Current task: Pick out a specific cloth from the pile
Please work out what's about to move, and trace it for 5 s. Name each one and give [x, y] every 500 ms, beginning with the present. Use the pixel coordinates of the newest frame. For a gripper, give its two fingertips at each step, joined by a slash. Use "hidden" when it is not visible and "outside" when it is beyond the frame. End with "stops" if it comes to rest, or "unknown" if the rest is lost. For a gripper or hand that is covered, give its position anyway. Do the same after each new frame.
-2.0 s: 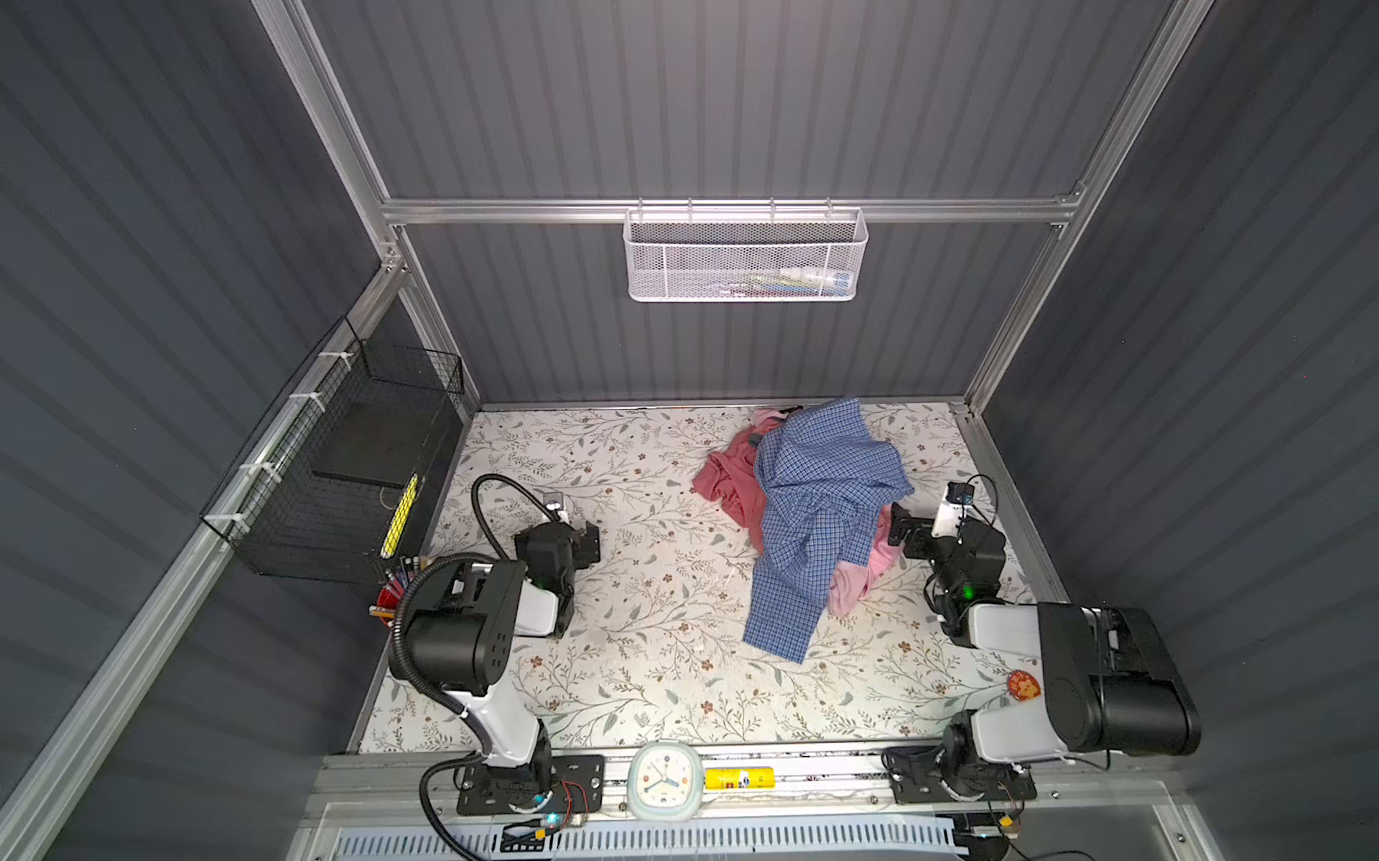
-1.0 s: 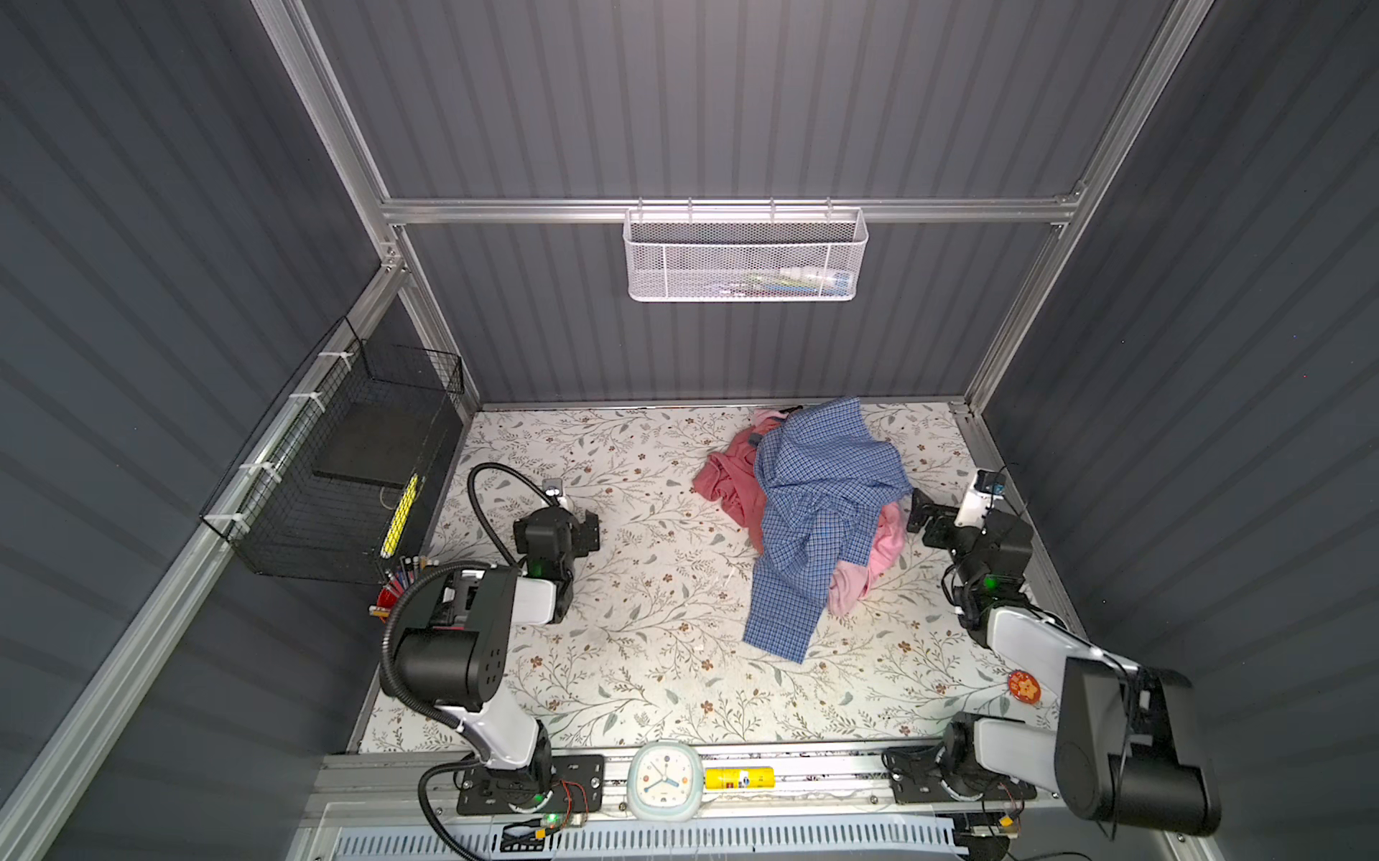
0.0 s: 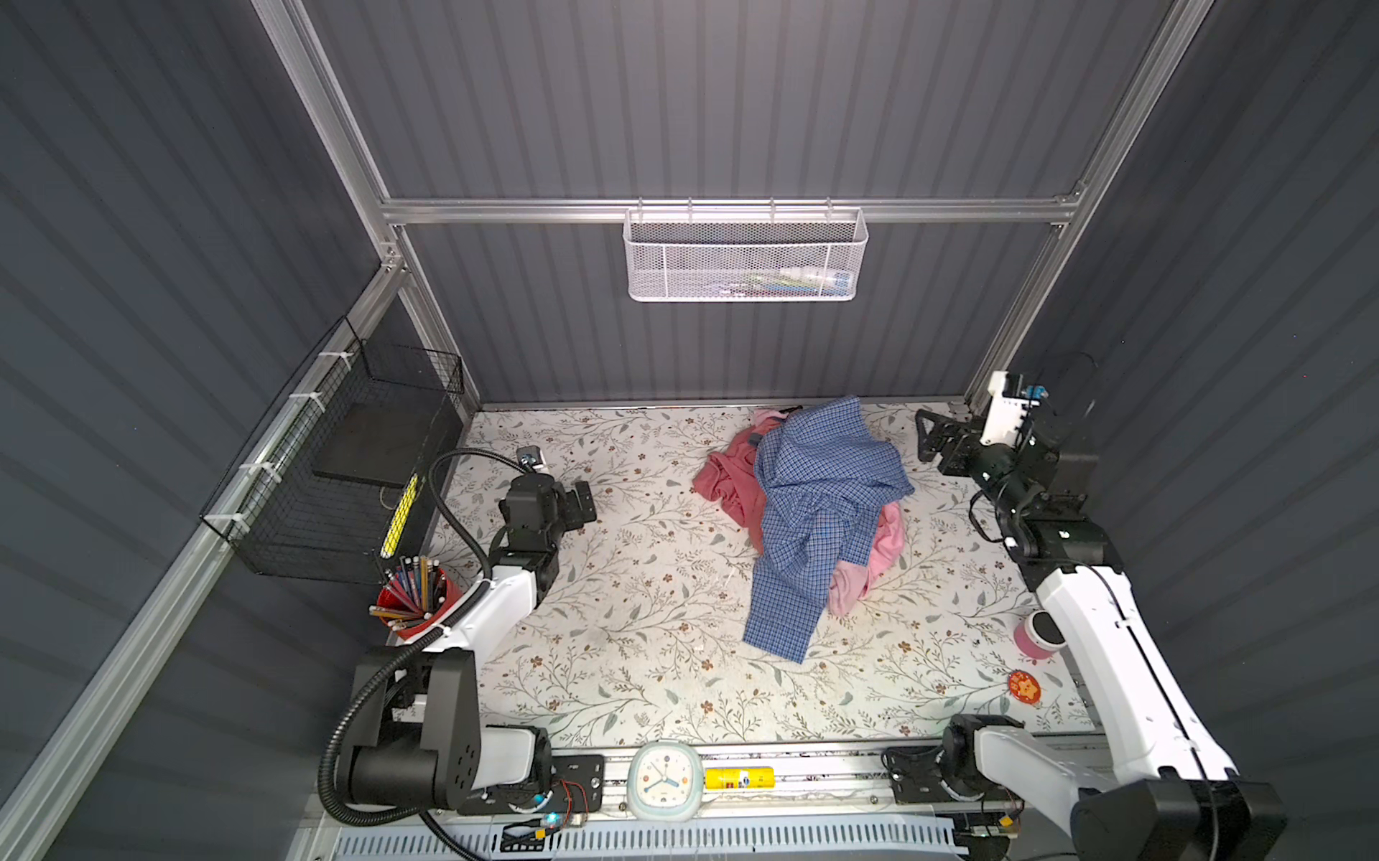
red cloth: [735, 476] [735, 476] [735, 476] [735, 476] [735, 476] [735, 476] [745, 468] [756, 447] [788, 474] [795, 497] [791, 510]
blue checked cloth: [817, 512] [817, 512] [817, 512] [817, 512] [817, 512] [817, 512] [817, 524] [821, 527] [833, 537] stops
left gripper: [509, 495]/[584, 482] [521, 493]/[590, 489] [528, 495]/[590, 493] [532, 499]/[588, 499] [534, 504]/[586, 504] [534, 504]/[586, 504] [534, 504]/[586, 504] [536, 504]/[590, 504] [612, 504]/[632, 529] [674, 491]/[670, 530] [789, 495]/[780, 532]
right gripper: [922, 458]/[920, 413] [802, 465]/[791, 433] [739, 497]/[717, 474] [724, 514]/[702, 495] [733, 517]/[711, 497] [735, 517]/[719, 501] [759, 456]/[748, 443] [783, 432]/[776, 417] [850, 415]/[850, 399] [877, 458]/[881, 443] [860, 489]/[864, 474]

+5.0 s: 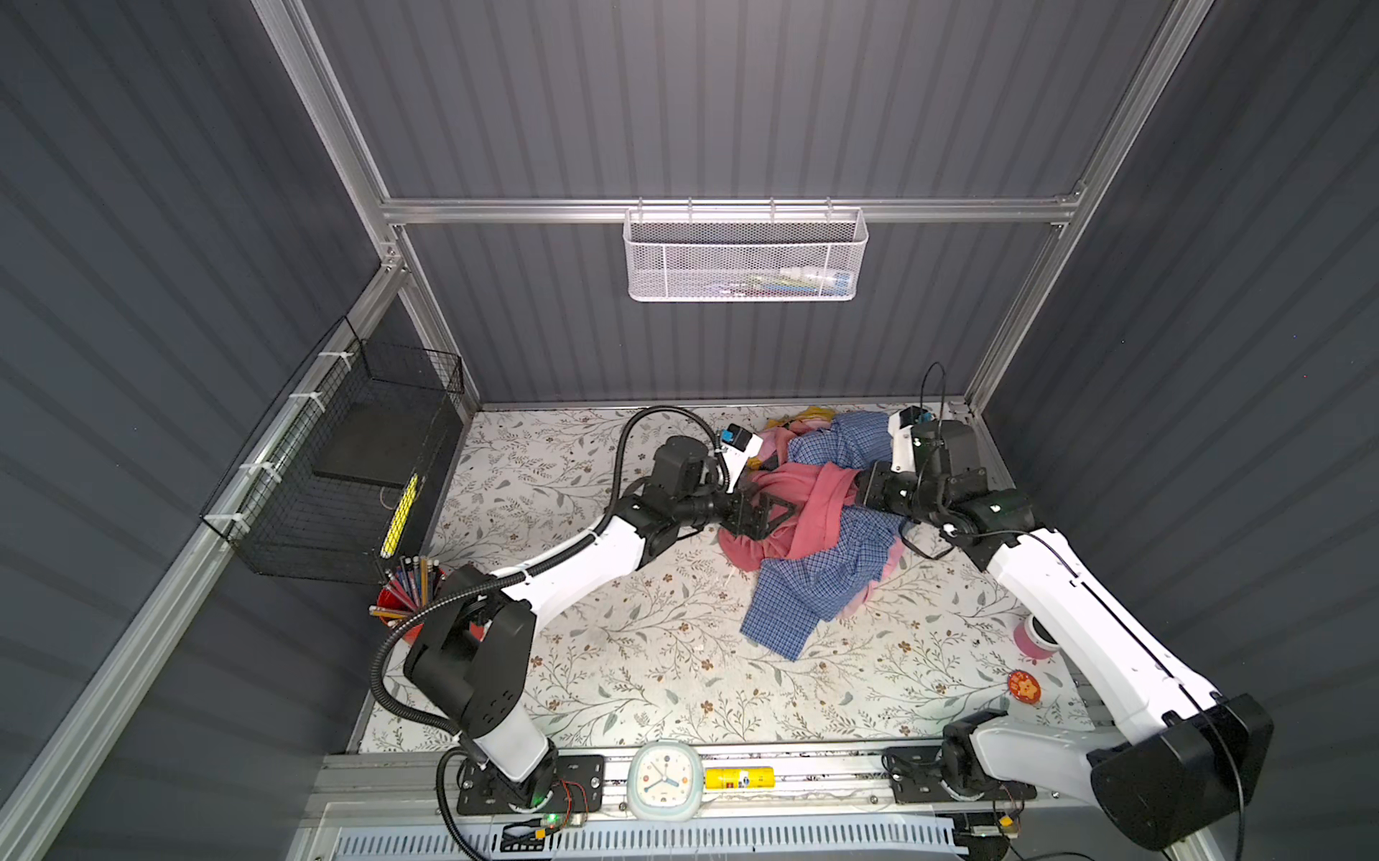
red cloth: [791, 510] [786, 510] [775, 494] [755, 469] [702, 441] [638, 449] [621, 484] [615, 497] [618, 508] stops
left gripper: [789, 495]/[780, 532] [827, 504]/[819, 534] [802, 455]/[795, 477] [777, 397]/[773, 414] [719, 346]/[721, 362] [655, 365]/[662, 378] [626, 418]/[631, 431] [589, 443]/[591, 460] [595, 474]/[598, 494] [604, 461]/[604, 490] [647, 491]/[643, 521]
right gripper: [860, 489]/[864, 474] [842, 482]/[845, 465] [831, 503]/[827, 478] [821, 515]/[813, 487] [820, 519]/[811, 490] [829, 514]/[822, 483] [834, 509]/[830, 474] stops

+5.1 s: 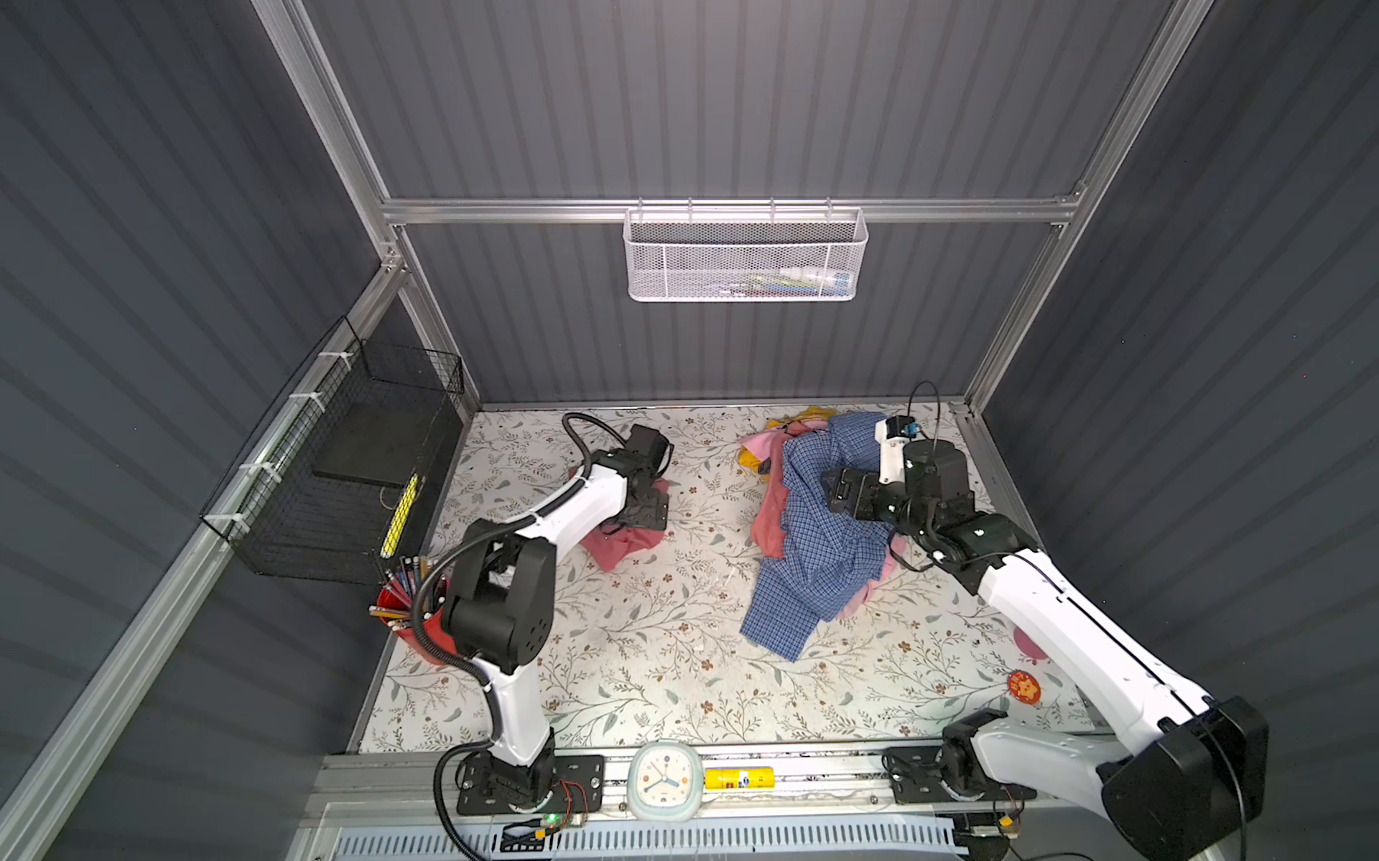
red cloth: [618, 512] [625, 502] [619, 488] [610, 474] [610, 465] stops
left gripper: [657, 499]/[653, 530] [654, 504]/[648, 524] [636, 491]/[629, 509] [618, 475]/[609, 493] [621, 476]/[609, 499] [626, 481]/[613, 507] [627, 480]/[615, 509] [627, 476]/[619, 509] [619, 498]/[619, 533] [581, 511]/[611, 534] [513, 527]/[595, 512]
right gripper: [830, 508]/[827, 471] [845, 508]/[841, 468] [826, 520]/[817, 482] [799, 535]/[783, 500] [794, 539]/[776, 505] [819, 532]/[803, 494] [870, 523]/[856, 480] [911, 523]/[905, 477] [911, 549]/[916, 510] [904, 557]/[913, 519] [888, 555]/[896, 519]

